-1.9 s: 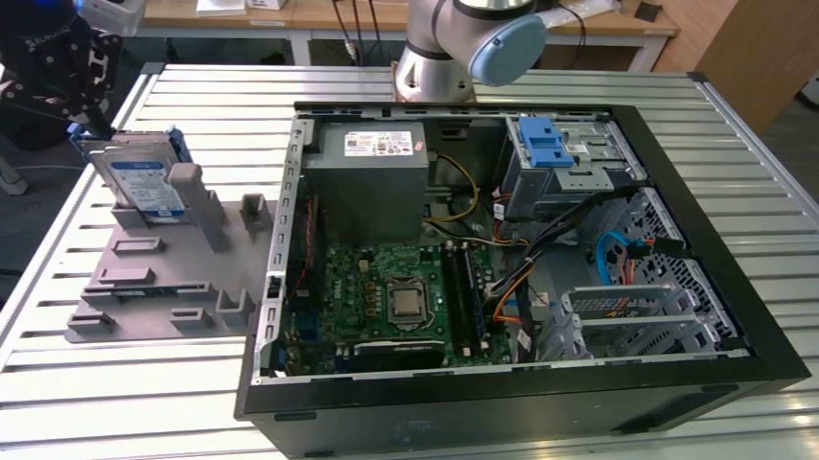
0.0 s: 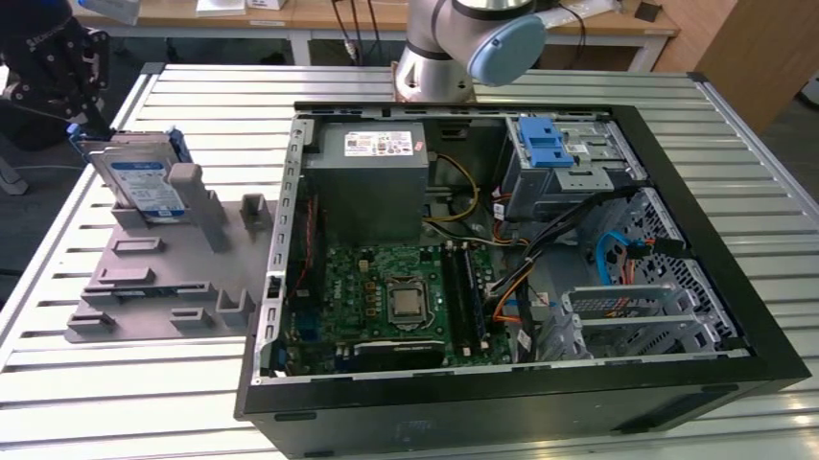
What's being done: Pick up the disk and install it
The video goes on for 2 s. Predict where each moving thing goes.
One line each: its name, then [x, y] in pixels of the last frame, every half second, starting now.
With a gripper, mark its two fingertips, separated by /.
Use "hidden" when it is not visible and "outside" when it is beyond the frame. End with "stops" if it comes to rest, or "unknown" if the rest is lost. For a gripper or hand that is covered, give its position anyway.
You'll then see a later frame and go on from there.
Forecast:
gripper: [104, 138]/[104, 138] [88, 135]/[87, 135] [84, 134]/[83, 135] stops

